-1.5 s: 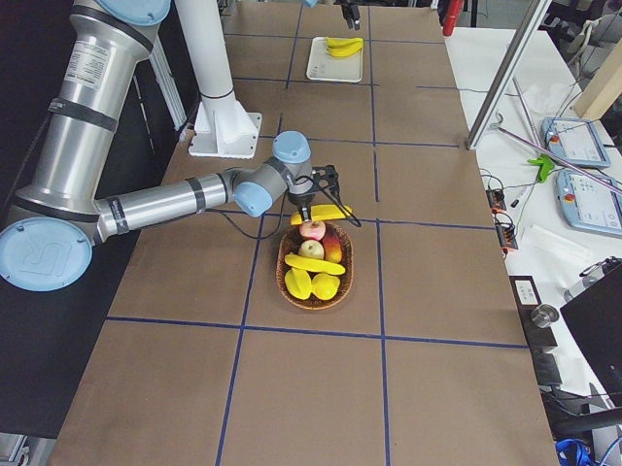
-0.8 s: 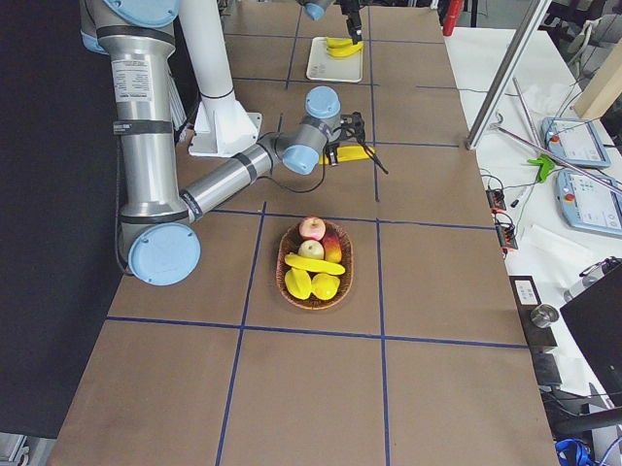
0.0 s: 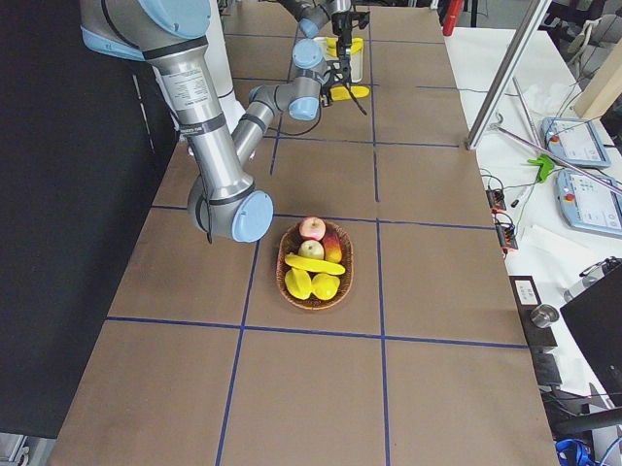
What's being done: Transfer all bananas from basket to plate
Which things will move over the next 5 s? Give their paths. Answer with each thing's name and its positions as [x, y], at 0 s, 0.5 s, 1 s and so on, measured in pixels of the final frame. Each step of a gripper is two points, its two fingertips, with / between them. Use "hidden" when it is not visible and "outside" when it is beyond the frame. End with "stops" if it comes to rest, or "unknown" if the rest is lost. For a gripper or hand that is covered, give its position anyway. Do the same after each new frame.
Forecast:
yellow banana: [348, 92] [345, 85] [342, 78] [341, 77] [340, 77] [340, 77] [341, 72] [342, 67] [344, 59] stops
robot's left gripper: [341, 69]/[346, 63] [336, 76]/[341, 69] [333, 81]/[338, 74] [333, 85]/[337, 80] [334, 85]/[337, 83] [337, 85]/[339, 83] [338, 85]/[340, 83] [338, 73]/[342, 73] [342, 60]/[346, 61] [345, 50]/[349, 52] [347, 51]/[351, 53]
robot's right gripper: [329, 90]/[330, 100] [325, 79]/[326, 89] [324, 76]/[325, 85] [322, 75]/[323, 85] [321, 75]/[322, 85] [320, 68]/[322, 89] [321, 68]/[324, 91] [329, 89]/[330, 112] [335, 112]/[337, 134] [328, 126]/[332, 148] [327, 129]/[331, 150]

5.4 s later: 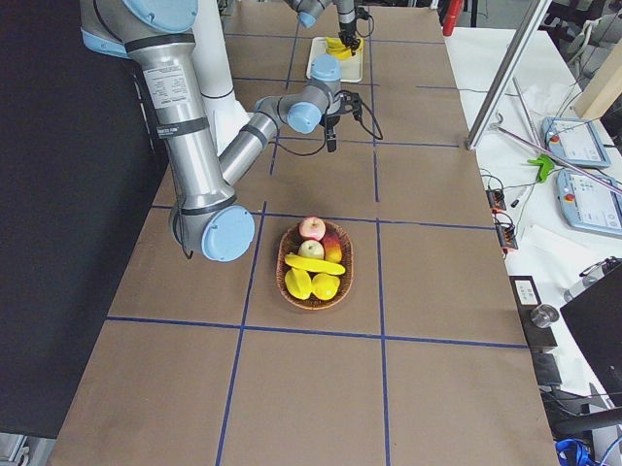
robot's left gripper: [348, 53]/[351, 56] [345, 49]/[353, 54] [340, 38]/[349, 44] [336, 42]/[342, 47] [334, 46]/[340, 51] stops
robot's right gripper: [327, 129]/[331, 151] [327, 129]/[331, 150] [326, 137]/[330, 158] [315, 174]/[323, 195] [303, 219]/[313, 240] [302, 243]/[312, 266] [300, 248]/[305, 270] [299, 250]/[301, 270] [294, 253]/[296, 273] stops

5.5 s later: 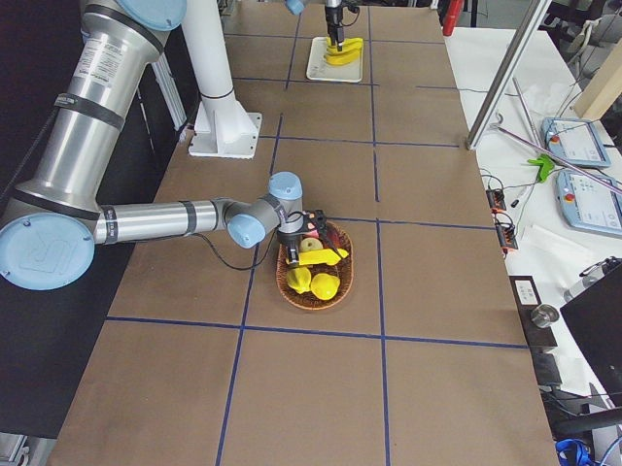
yellow banana: [318, 256] [318, 251] [319, 245] [322, 240] [329, 236] [337, 199] [345, 162] [352, 126] [349, 107] [345, 93] [342, 90]
robot's left gripper: [332, 46]/[338, 52] [332, 46]/[338, 52] [332, 46]/[338, 51] [332, 46]/[338, 51] [332, 46]/[338, 51] [333, 47]/[339, 52] [337, 52]/[342, 55] [338, 60]/[345, 61] [340, 69]/[351, 68] [341, 74]/[355, 71] [338, 78]/[352, 76]
robot's right gripper: [292, 255]/[294, 267] [291, 248]/[293, 259] [295, 239]/[297, 250] [301, 235]/[302, 246] [309, 230]/[311, 240] [317, 200]/[320, 211] [328, 157]/[331, 167] [331, 120]/[333, 130] [330, 99]/[331, 109] [324, 87]/[325, 97] [319, 83]/[320, 93]

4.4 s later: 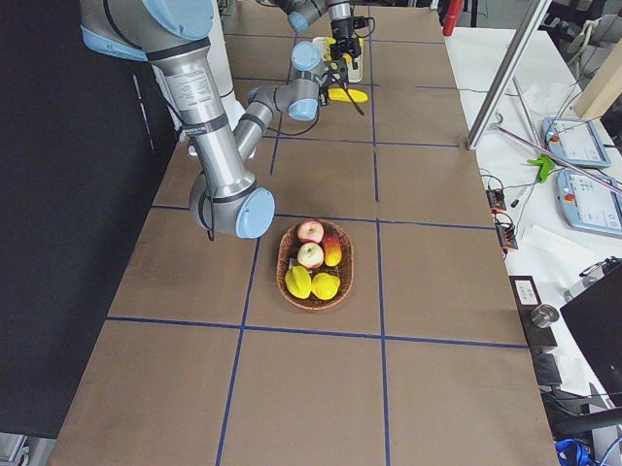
yellow banana: [346, 94] [343, 91] [340, 88] [338, 85] [337, 84] [337, 84] [339, 83] [341, 78] [340, 69] stops
robot's left gripper: [340, 73]/[354, 70] [339, 77]/[354, 75] [333, 83]/[347, 81] [332, 88]/[346, 86] [336, 91]/[343, 90] [338, 91]/[343, 91] [340, 90]/[344, 90] [344, 83]/[349, 84] [342, 74]/[346, 75] [343, 62]/[347, 64] [342, 59]/[347, 61]
robot's right gripper: [326, 89]/[327, 99] [320, 84]/[321, 94] [318, 81]/[319, 91] [317, 80]/[318, 90] [317, 81]/[318, 90] [315, 74]/[319, 95] [316, 76]/[320, 99] [320, 99]/[322, 122] [327, 127]/[328, 148] [324, 137]/[327, 158] [323, 138]/[326, 158]

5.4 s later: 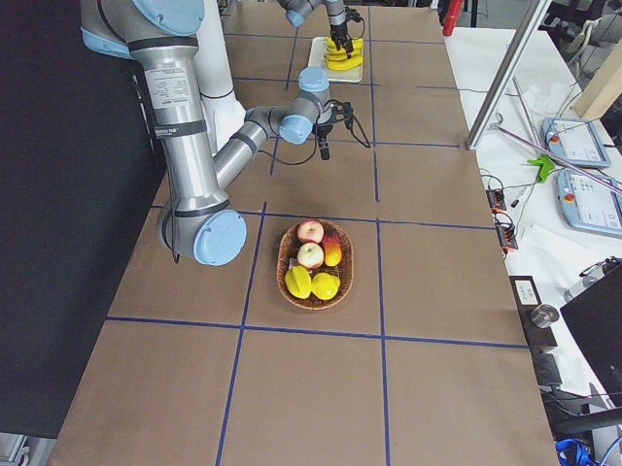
robot's left gripper: [338, 52]/[347, 58] [336, 33]/[343, 41] [340, 6]/[339, 15] outside/[332, 0] outside stops
robot's right gripper: [323, 138]/[326, 159] [329, 152]/[332, 174] [331, 187]/[340, 209] [334, 211]/[348, 234] [329, 245]/[343, 273] [319, 285]/[327, 319] [326, 293]/[330, 327] stops

